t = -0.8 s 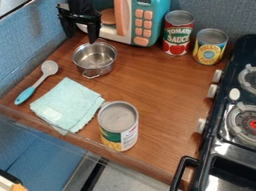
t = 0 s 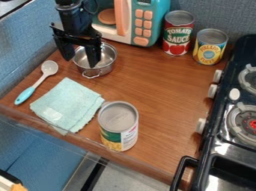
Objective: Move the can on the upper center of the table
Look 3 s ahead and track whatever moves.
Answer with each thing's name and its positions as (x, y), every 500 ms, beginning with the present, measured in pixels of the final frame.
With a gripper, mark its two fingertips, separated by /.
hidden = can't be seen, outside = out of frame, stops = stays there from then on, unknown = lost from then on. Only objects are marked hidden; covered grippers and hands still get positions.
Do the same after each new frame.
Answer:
green and yellow can: (118, 126) (118, 126) (118, 126) (118, 126) (131, 111) (145, 88) (153, 68)
black robot gripper: (68, 61)/(93, 67) (73, 88)/(99, 104) (82, 121)/(109, 141) (84, 140)/(111, 159) (101, 120)/(128, 134) (120, 96)/(146, 106) (131, 79)/(156, 87)

